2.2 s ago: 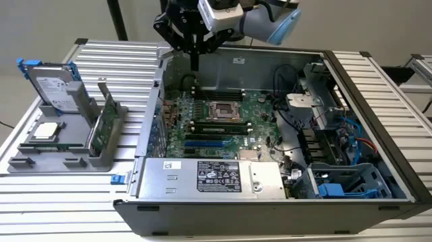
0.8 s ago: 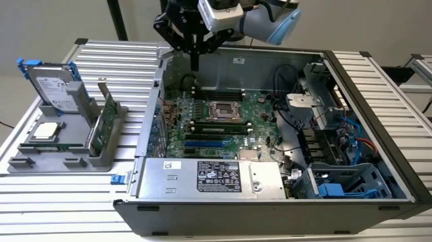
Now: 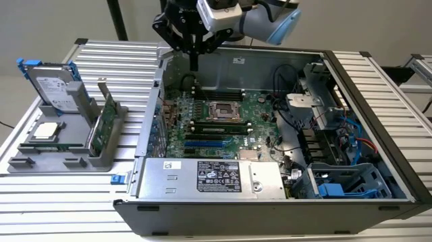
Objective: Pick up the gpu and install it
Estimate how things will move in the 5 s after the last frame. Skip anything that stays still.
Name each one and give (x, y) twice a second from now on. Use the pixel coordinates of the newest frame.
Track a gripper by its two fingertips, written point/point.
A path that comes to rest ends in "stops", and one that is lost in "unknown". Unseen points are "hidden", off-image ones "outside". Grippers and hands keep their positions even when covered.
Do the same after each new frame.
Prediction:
robot gripper: (192, 69)/(196, 70) (191, 69)/(194, 70) (189, 70)/(193, 70) (189, 70)/(192, 71) (188, 70)/(191, 71) (185, 70)/(189, 70) (184, 69)/(187, 70) (181, 69)/(184, 70) (178, 69)/(181, 70) (174, 69)/(178, 70) (170, 69)/(174, 70)

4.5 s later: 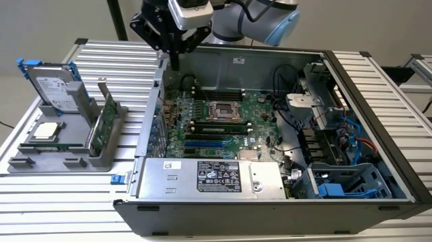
robot gripper: (174, 69)/(178, 70) (170, 69)/(174, 70) (167, 69)/(170, 69) (163, 69)/(166, 69) (160, 69)/(163, 69) (157, 69)/(160, 69) (154, 69)/(157, 69) (152, 69)/(155, 69) (148, 68)/(152, 69) (146, 68)/(149, 69) (142, 68)/(146, 69)

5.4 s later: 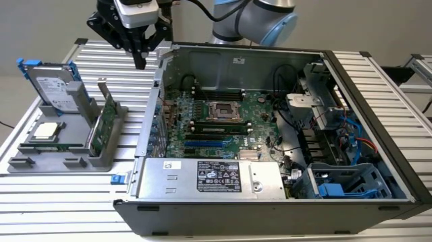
robot gripper: (139, 68)/(142, 69) (136, 68)/(139, 69) (132, 68)/(136, 68) (130, 68)/(133, 68) (127, 67)/(130, 68) (124, 67)/(127, 68) (121, 67)/(124, 68) (118, 67)/(121, 68) (114, 67)/(117, 68) (108, 67)/(112, 68) (104, 67)/(107, 68)

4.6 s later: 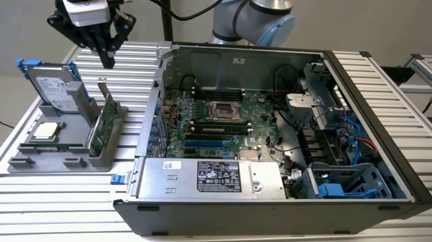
robot gripper: (107, 67)/(111, 68) (103, 67)/(106, 68) (98, 67)/(101, 68) (93, 67)/(97, 67) (89, 67)/(92, 67) (85, 67)/(88, 67) (81, 67)/(85, 67) (78, 67)/(81, 67) (74, 67)/(78, 67) stops

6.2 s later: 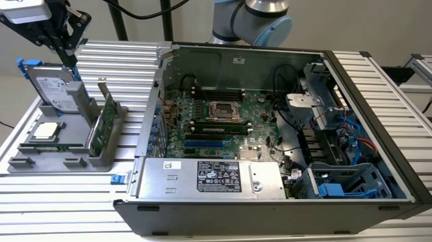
robot gripper: (69, 66)/(72, 67) (64, 64)/(77, 66) (60, 63)/(80, 66) (60, 64)/(80, 66) (60, 65)/(81, 68) (61, 66)/(81, 69) (61, 66)/(81, 69) (61, 68)/(81, 70) (61, 69)/(81, 71) (61, 72)/(81, 74) (61, 75)/(82, 77)

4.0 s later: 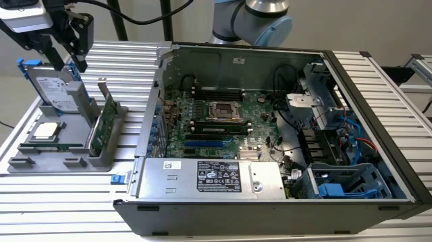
robot gripper: (61, 69)/(81, 71) (61, 72)/(81, 74) (61, 75)/(82, 77) (61, 78)/(82, 81) (61, 81)/(82, 84) (62, 84)/(83, 86) (62, 87)/(83, 89) (62, 89)/(83, 91) (63, 91)/(84, 93) (63, 93)/(84, 95) (63, 95)/(85, 97)

